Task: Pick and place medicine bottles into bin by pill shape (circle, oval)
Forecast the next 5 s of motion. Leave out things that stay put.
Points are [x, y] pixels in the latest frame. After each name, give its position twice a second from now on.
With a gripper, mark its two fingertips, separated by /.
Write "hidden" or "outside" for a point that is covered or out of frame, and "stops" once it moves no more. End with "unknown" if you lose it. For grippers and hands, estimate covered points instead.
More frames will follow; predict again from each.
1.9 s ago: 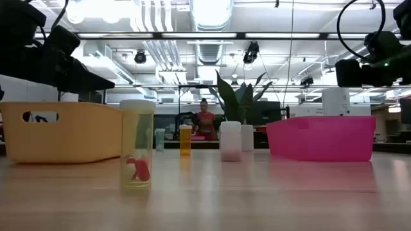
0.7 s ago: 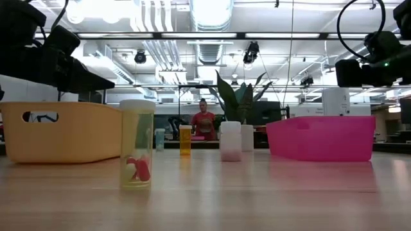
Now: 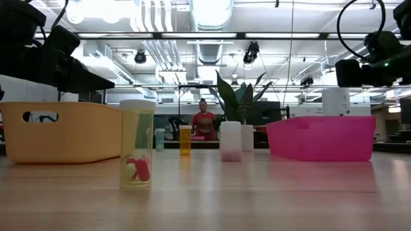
robot's left gripper: [111, 92]/[111, 92] [111, 92]/[111, 92] [111, 92]/[111, 92] [111, 92]/[111, 92] [113, 83]/[113, 83] [115, 44]/[115, 44] [108, 15]/[108, 15] [113, 9]/[113, 9] outside stops
robot's right gripper: [343, 87]/[355, 84] [343, 87]/[355, 84] [343, 87]/[355, 84] [343, 87]/[355, 84] [343, 87]/[355, 84] [342, 86]/[355, 85] [333, 82]/[343, 90] [316, 60]/[322, 70] [316, 57]/[323, 67] [289, 32]/[292, 41] [253, 40]/[256, 46]

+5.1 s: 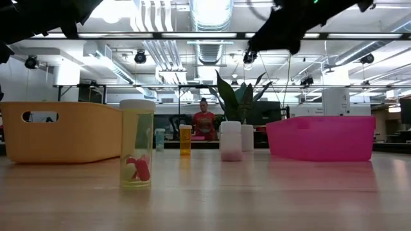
white translucent pill bottle: [231, 141] [231, 141] [231, 141] [231, 141] [231, 141] [222, 112] [208, 69] hidden hidden hidden hidden
robot's right gripper: [247, 47]/[250, 52] [235, 75]/[237, 77] [228, 94]/[229, 94] [230, 121]/[229, 117] [227, 130]/[226, 126] [226, 120]/[226, 119] outside outside outside outside outside

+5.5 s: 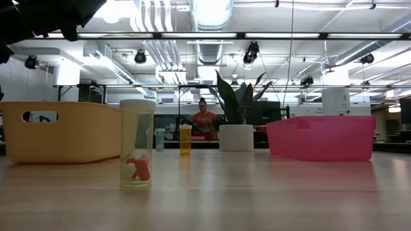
white translucent pill bottle: hidden [250, 27] [285, 53] [295, 90] [287, 118] [290, 130] [290, 134] hidden hidden hidden hidden
robot's left gripper: [109, 3]/[109, 3] [109, 3]/[109, 3] [109, 3]/[109, 3] [109, 3]/[109, 3] [109, 3]/[109, 3] [109, 4]/[109, 4] [109, 4]/[109, 4] [109, 4]/[109, 4] [109, 4]/[109, 4] [111, 6]/[111, 6] [123, 19]/[123, 19]
robot's right gripper: outside [251, 21]/[258, 27] [281, 46]/[288, 50] [289, 83]/[296, 85] [281, 108]/[288, 109] [284, 120]/[290, 121] [281, 123]/[287, 124] [277, 130]/[286, 130] [275, 115]/[285, 116] [278, 87]/[286, 89] [268, 39]/[268, 46]

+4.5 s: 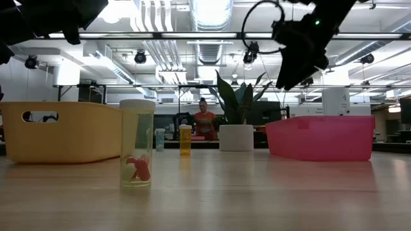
robot's left gripper: [111, 6]/[111, 6] [123, 19]/[123, 19] [146, 15]/[146, 15] [166, 49]/[166, 49] [163, 74]/[163, 74] [158, 107]/[158, 107] [157, 112]/[161, 112] [155, 119]/[164, 118] [154, 128]/[162, 128] stops
robot's right gripper: [278, 87]/[286, 89] [268, 39]/[268, 46] [289, 32]/[286, 41] [296, 32]/[292, 40] [296, 34]/[293, 42] stops

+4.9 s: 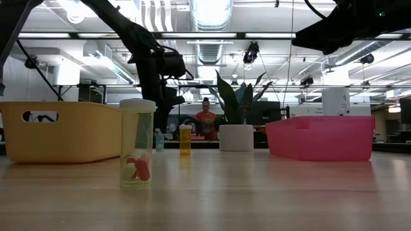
blue pill bottle: [160, 140] [168, 123] [137, 98] [107, 74] [104, 85] hidden hidden hidden hidden hidden hidden
robot's left gripper: [155, 129]/[160, 129] [163, 111]/[167, 111] [159, 65]/[163, 63] [100, 50]/[101, 48] [105, 74]/[106, 72] [114, 110]/[115, 110] [116, 116]/[116, 116] [112, 124]/[112, 125] [112, 124]/[112, 125] [113, 122]/[114, 123] [115, 119]/[115, 120]

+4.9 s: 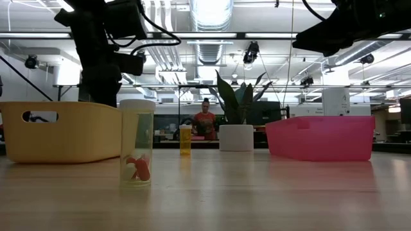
robot's left gripper: [115, 119]/[116, 120] [118, 109]/[118, 109] [140, 71]/[140, 68] [142, 43]/[142, 39] [136, 70]/[139, 68] [103, 109]/[109, 109] [97, 121]/[108, 122] [98, 128]/[108, 129] [100, 130]/[104, 130] [102, 119]/[106, 120] [114, 88]/[118, 88]
robot's right gripper: [296, 39]/[293, 45] [296, 37]/[293, 46] [292, 44]/[291, 55] [289, 50]/[290, 60] [287, 31]/[289, 35] [289, 44]/[292, 47] [290, 50]/[293, 52] [290, 53]/[294, 54] [290, 53]/[294, 55] [292, 60]/[295, 61] [293, 66]/[297, 67]

